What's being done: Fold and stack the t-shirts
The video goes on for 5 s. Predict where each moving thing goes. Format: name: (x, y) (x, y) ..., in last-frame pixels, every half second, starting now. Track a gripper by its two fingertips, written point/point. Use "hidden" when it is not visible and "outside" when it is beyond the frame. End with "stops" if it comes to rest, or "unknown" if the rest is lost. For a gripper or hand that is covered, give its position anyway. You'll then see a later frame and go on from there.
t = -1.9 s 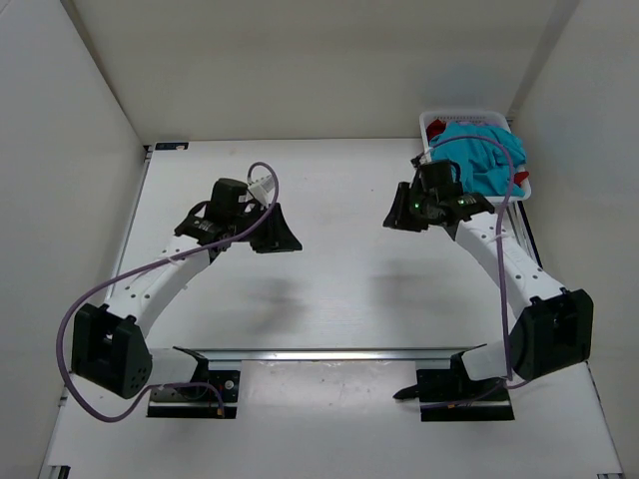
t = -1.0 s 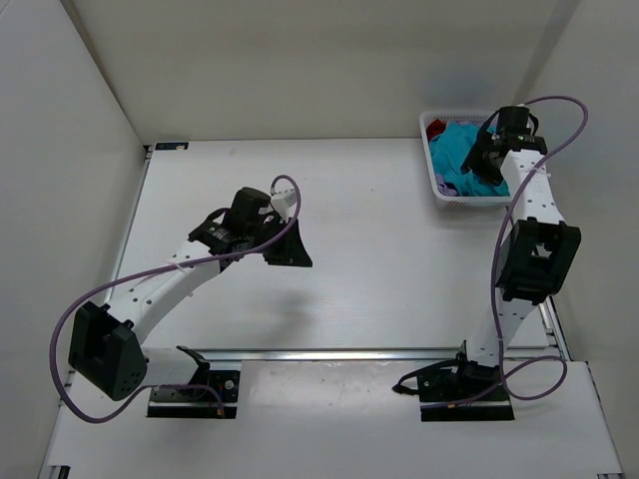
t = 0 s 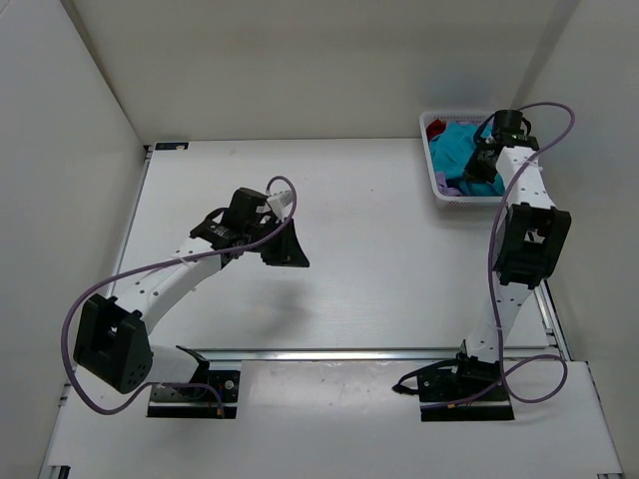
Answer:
teal t-shirt: (473, 158) (475, 142) (403, 138) (328, 197) (318, 230) (321, 222) (321, 222) (320, 222) (320, 224) (313, 242) (290, 259)
robot's left gripper: (305, 264)/(309, 263) (310, 265)/(313, 265) (304, 254)/(306, 253) (275, 247)/(276, 247) (273, 251)/(278, 249) (309, 254)/(320, 255) (344, 250)/(353, 255) (325, 252)/(341, 262) (335, 250)/(335, 250) (270, 243)/(270, 243) (241, 271)/(242, 271)
robot's right gripper: (464, 179)/(467, 180) (476, 131)/(478, 132) (390, 45)/(392, 45) (367, 103)/(368, 103) (333, 151)/(343, 154) (378, 238)/(391, 237) (386, 289)/(398, 290) (375, 294)/(387, 295) (368, 299)/(382, 302) (339, 285)/(353, 286) (345, 274)/(351, 275)

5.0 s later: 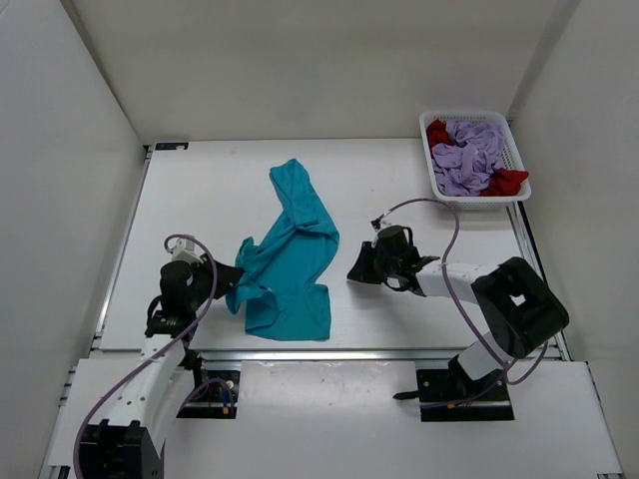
teal t-shirt: (290, 259) (292, 259) (295, 226) (301, 211) (314, 230) (327, 249) (328, 250) (328, 249) (321, 239) (308, 225) (306, 222)
robot's left gripper: (240, 270)/(241, 269) (256, 271)/(256, 271) (199, 135)/(199, 135) (250, 276)/(261, 269) (235, 263)/(246, 255) (232, 237)/(247, 226) (252, 228)/(263, 215) (259, 211)/(259, 211) (236, 186)/(236, 186) (244, 260)/(247, 258) (227, 240)/(235, 232)
robot's right gripper: (346, 276)/(350, 276) (318, 292)/(321, 292) (355, 129)/(358, 128) (396, 226)/(400, 227) (374, 273)/(384, 274) (387, 299)/(400, 302) (388, 296)/(402, 300) (388, 292)/(398, 295) (395, 243)/(397, 244) (395, 207)/(404, 211) (355, 271)/(364, 271)

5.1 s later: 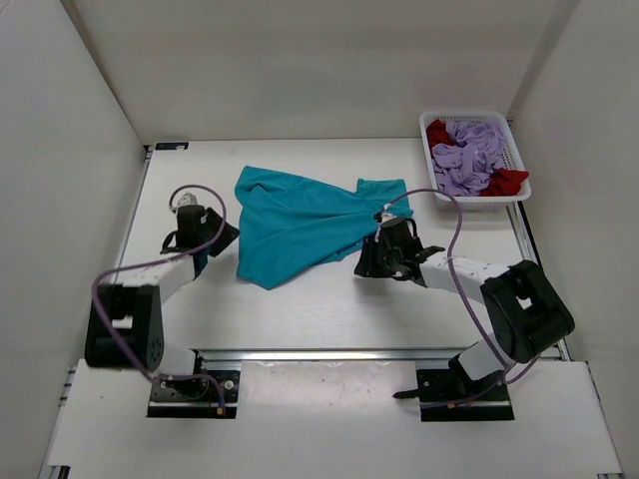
teal t-shirt: (306, 222) (306, 222) (307, 219) (304, 184) (299, 181) (307, 226) (309, 205) stops
robot's left gripper: (228, 239)/(238, 231) (239, 211)/(256, 200) (253, 185)/(254, 185) (223, 161)/(223, 161) (168, 120)/(168, 120) (204, 169)/(204, 169) (214, 174)/(228, 166) (218, 271)/(227, 264) (218, 290)/(225, 280) (218, 284)/(221, 276) (217, 274)/(217, 274)
robot's right gripper: (356, 270)/(365, 270) (393, 233)/(412, 240) (394, 215)/(399, 217) (386, 180)/(389, 181) (414, 128)/(418, 128) (402, 141)/(405, 141) (382, 146)/(395, 148) (370, 244)/(375, 244) (386, 279)/(396, 280) (388, 280)/(399, 282) (393, 277)/(407, 282)

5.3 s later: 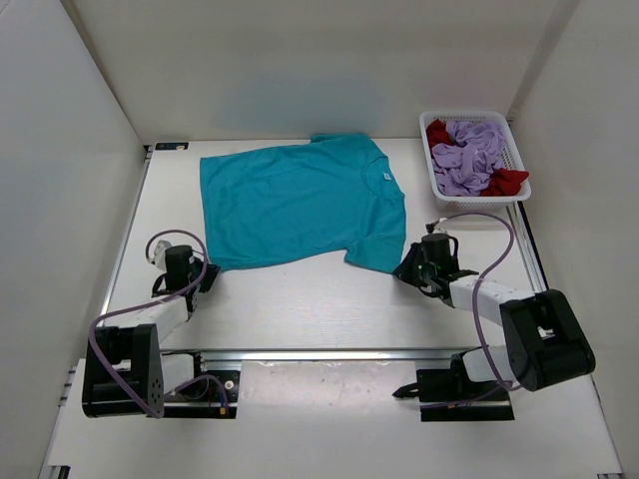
teal t-shirt: (309, 204) (314, 213) (322, 230) (323, 224) (323, 215) (323, 211) (323, 211) (323, 210) (323, 210) (321, 227) (320, 239)
robot's left gripper: (217, 267)/(217, 267) (218, 266)/(218, 266) (214, 284)/(214, 284) (224, 260)/(224, 260) (219, 238)/(219, 238) (216, 240)/(219, 236) (213, 271)/(219, 263) (221, 267)/(223, 265) (223, 258)/(223, 258) (205, 282)/(205, 282) (205, 303)/(213, 292)
robot's right gripper: (394, 271)/(397, 272) (401, 284)/(403, 285) (408, 305)/(410, 306) (417, 259)/(419, 260) (410, 209)/(412, 210) (402, 190)/(412, 194) (417, 248)/(420, 249) (420, 249)/(429, 255) (423, 240)/(425, 242) (426, 280)/(428, 281) (427, 280)/(438, 289)

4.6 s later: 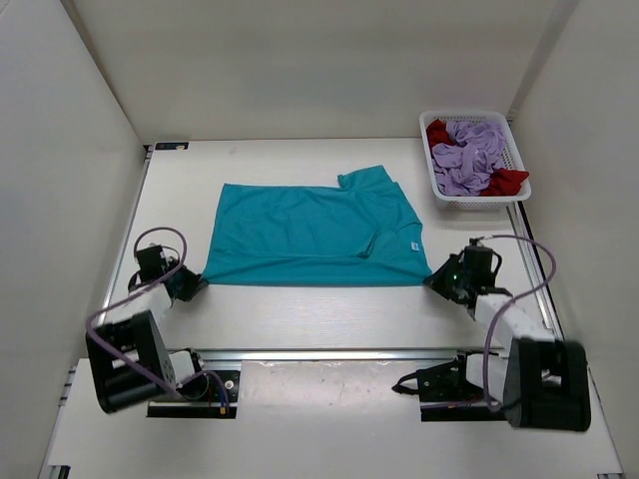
teal t-shirt: (321, 232) (320, 240) (319, 246) (319, 246) (319, 246) (319, 246) (319, 246) (319, 246) (319, 245) (318, 243) (318, 252)
robot's left gripper: (205, 282)/(205, 282) (205, 303)/(213, 292) (252, 283)/(257, 280) (262, 291)/(268, 288) (265, 291)/(271, 288) (288, 295)/(294, 293) (284, 297)/(290, 296) (288, 296)/(294, 295) (288, 296)/(294, 295) (289, 286)/(295, 285) (274, 291)/(281, 290)
robot's right gripper: (426, 280)/(428, 281) (426, 280)/(438, 289) (384, 274)/(387, 275) (367, 270)/(369, 270) (345, 236)/(347, 236) (356, 263)/(358, 264) (352, 255)/(354, 255) (355, 241)/(357, 241) (345, 260)/(347, 261) (347, 253)/(354, 254) (350, 285)/(352, 285)

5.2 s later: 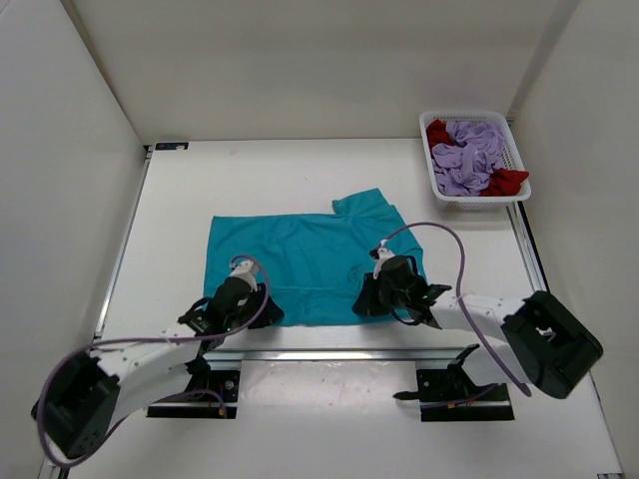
teal t-shirt: (318, 263) (319, 270) (319, 270) (318, 272) (315, 275) stops
robot's left gripper: (275, 314)/(281, 313) (263, 266)/(271, 264) (267, 255)/(275, 253) (267, 256)/(276, 253) (265, 253)/(274, 250) (258, 248)/(267, 245) (244, 231)/(253, 227) (241, 227)/(249, 223) (231, 226)/(239, 221) (231, 226)/(239, 221) (225, 218)/(233, 213)
robot's right gripper: (354, 308)/(356, 308) (372, 230)/(374, 231) (376, 194)/(388, 195) (379, 204)/(381, 204) (365, 263)/(377, 261) (355, 252)/(364, 251) (349, 260)/(359, 260) (349, 252)/(351, 252) (348, 252)/(357, 252) (345, 258)/(349, 258) (360, 239)/(362, 239)

